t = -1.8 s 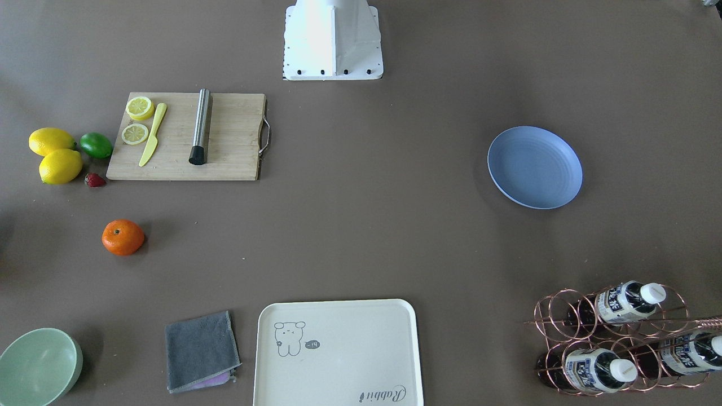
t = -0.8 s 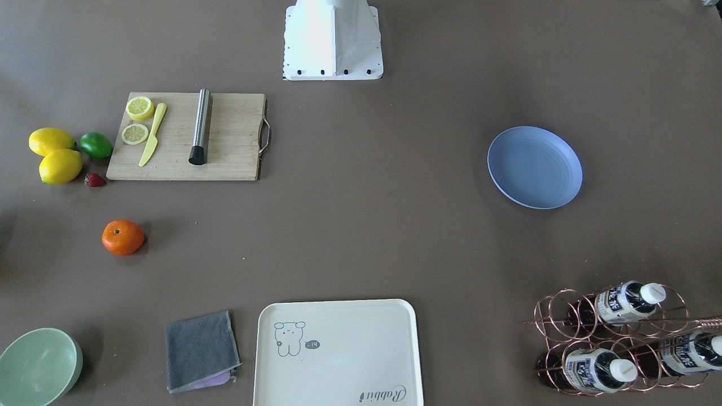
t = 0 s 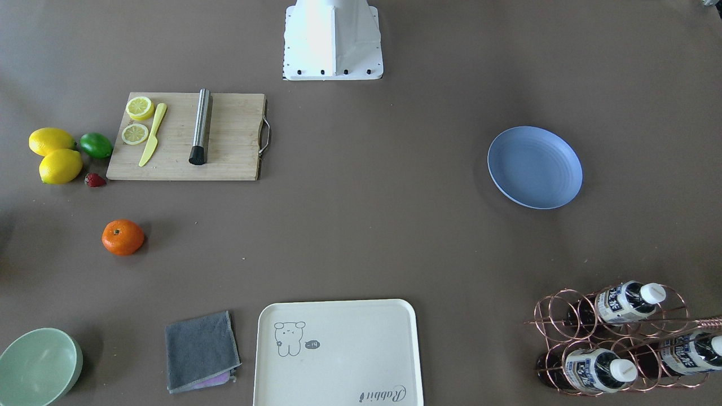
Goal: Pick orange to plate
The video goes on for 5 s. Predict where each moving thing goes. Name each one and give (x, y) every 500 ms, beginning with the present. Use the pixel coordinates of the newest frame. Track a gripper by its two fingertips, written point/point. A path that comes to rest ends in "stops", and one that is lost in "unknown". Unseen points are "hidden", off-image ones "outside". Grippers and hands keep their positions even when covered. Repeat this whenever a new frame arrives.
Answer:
blue plate: (535, 168) (535, 168) (535, 168) (535, 168) (535, 168) (491, 178) (443, 190) (400, 200) (361, 209) (333, 215) (333, 215)
robot's left gripper: outside outside (679, 176)/(643, 164) (607, 176)/(577, 165) (587, 176)/(567, 168) (568, 172)/(567, 172) (499, 194)/(498, 194) (398, 209)/(397, 209) (386, 212)/(385, 211) (404, 213)/(383, 210) (510, 221)/(473, 214)
robot's right gripper: outside outside outside outside outside outside outside outside outside outside (25, 216)/outside

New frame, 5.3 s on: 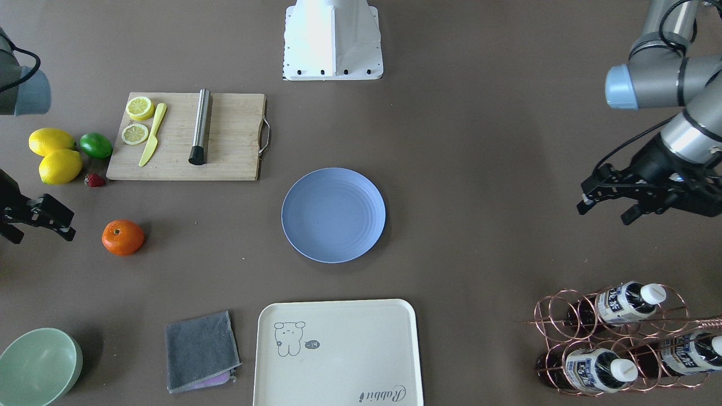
orange fruit: (123, 237) (123, 237) (123, 237) (123, 237) (124, 237) (131, 237) (203, 230) (275, 222) (324, 216) (332, 212) (333, 211)
robot's left gripper: (619, 222)/(577, 213) outside outside outside outside outside outside outside outside stops
robot's right gripper: (71, 237)/(23, 240) (118, 246)/(71, 248) (135, 245)/(91, 246) (143, 241)/(100, 242) (149, 239)/(108, 240) (150, 238)/(115, 240) (200, 236)/(165, 235) (294, 224)/(260, 217) (352, 219)/(321, 210) (356, 217)/(326, 209) (349, 217)/(318, 209)

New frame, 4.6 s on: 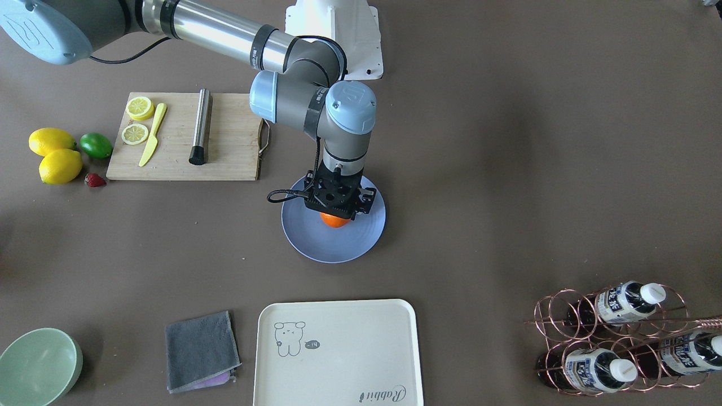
robot's right gripper: (353, 217)/(323, 209) (351, 217)/(316, 208) (333, 229)/(289, 221) (166, 245)/(114, 245) outside outside outside stops

